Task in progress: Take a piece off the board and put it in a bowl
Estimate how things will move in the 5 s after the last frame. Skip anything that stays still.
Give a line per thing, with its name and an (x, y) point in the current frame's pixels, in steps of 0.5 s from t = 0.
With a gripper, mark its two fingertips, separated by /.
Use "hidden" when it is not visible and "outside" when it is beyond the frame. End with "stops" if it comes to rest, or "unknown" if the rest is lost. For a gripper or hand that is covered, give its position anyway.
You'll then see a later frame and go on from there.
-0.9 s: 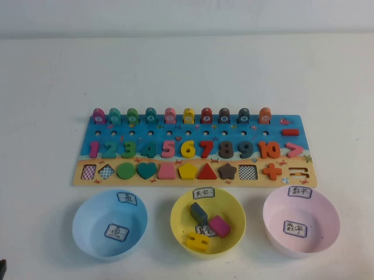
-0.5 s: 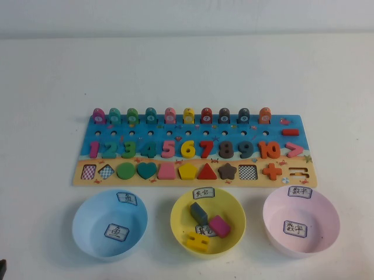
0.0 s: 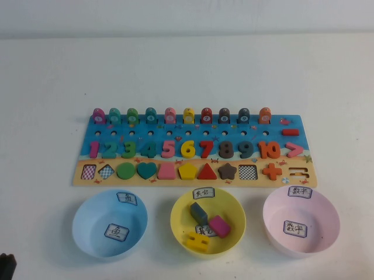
robot's left gripper: (5, 265)/(5, 265) outside (25, 221)/(25, 221) (29, 161)/(29, 161) (73, 102)/(73, 102) (91, 101)/(93, 101) (85, 107)/(101, 109) (87, 109)/(103, 110) (87, 112)/(103, 112) (91, 113)/(100, 113) (92, 113)/(100, 113)

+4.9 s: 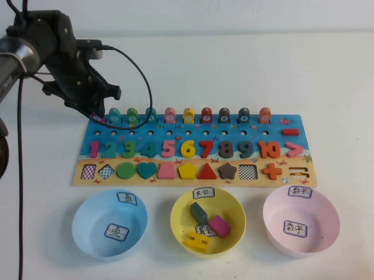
magenta wooden fish piece: (98, 116) (97, 113) (98, 107) (96, 118) (109, 198) (121, 234) (125, 236) stops
robot's left gripper: (92, 113)/(100, 113) (91, 111)/(99, 111) (92, 101)/(100, 102) (89, 105)/(98, 109) (99, 221)/(108, 224) (97, 223)/(120, 231) (61, 189)/(62, 190) outside outside outside outside

